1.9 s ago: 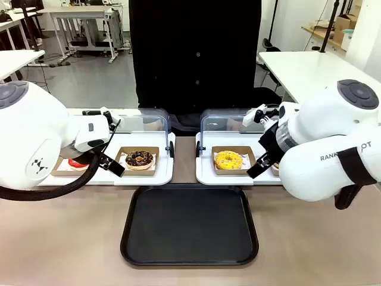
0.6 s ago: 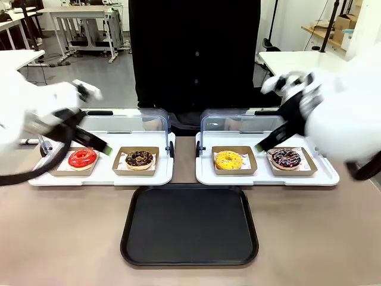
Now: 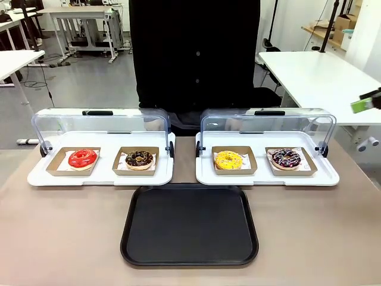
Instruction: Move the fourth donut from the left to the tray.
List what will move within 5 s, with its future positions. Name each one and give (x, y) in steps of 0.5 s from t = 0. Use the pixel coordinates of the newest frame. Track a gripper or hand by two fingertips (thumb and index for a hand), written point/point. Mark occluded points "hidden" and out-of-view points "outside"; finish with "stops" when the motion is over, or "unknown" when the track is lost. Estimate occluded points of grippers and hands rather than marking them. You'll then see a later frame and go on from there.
hand on the left: (161, 129)/(155, 136) (161, 129)/(156, 136) (162, 129)/(157, 136) (162, 129)/(157, 136) (162, 129)/(157, 136) (161, 129)/(156, 136) (161, 129)/(155, 136) (160, 129)/(155, 136) (158, 129)/(153, 136) (150, 129)/(145, 136) (135, 130)/(129, 136)
hand on the right: (227, 129)/(233, 135) (228, 129)/(233, 135) (229, 129)/(234, 135) (229, 129)/(234, 135) (229, 129)/(234, 135) (229, 129)/(234, 135) (228, 129)/(233, 135) (229, 127)/(234, 134) (301, 88)/(302, 104) (301, 97)/(303, 113) (296, 100)/(303, 115)

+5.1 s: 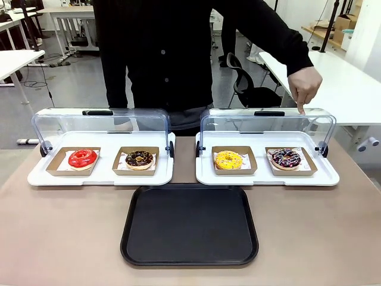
right gripper: outside outside (352, 120)/(346, 108) (346, 132)/(338, 117) (336, 152)/(323, 132) (327, 164)/(314, 142) (320, 171)/(309, 148) (314, 174)/(305, 151) (312, 175)/(303, 155) (309, 175)/(302, 158) (307, 175)/(302, 162)
hand on the left: (131, 130)/(125, 136) (136, 130)/(130, 137) (151, 130)/(146, 136) (158, 129)/(152, 135) stops

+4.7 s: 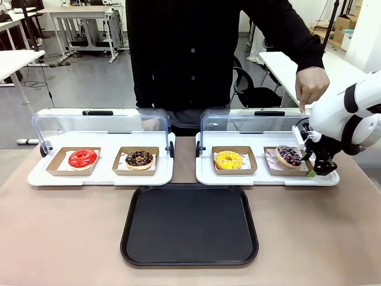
chocolate donut with white drizzle in a cardboard box: (289, 160) (289, 158) (289, 157) (290, 151) (279, 148) (247, 165) (216, 182) (193, 204) (189, 211) stops
right gripper: (308, 176)/(302, 159) (306, 174)/(303, 163) (304, 173)/(304, 166) (306, 167)/(306, 160) (297, 166)/(296, 159) (267, 184)/(267, 176) (238, 202)/(238, 194) (216, 224)/(216, 216) (211, 231)/(211, 223) (216, 229)/(211, 210) (223, 225)/(210, 194)
hand on the right: (298, 99)/(303, 114) (299, 99)/(303, 114) (299, 99)/(303, 114) (299, 99)/(303, 114) (288, 104)/(292, 116) (260, 115)/(265, 125) (232, 126)/(237, 133) (229, 128)/(234, 135) stops

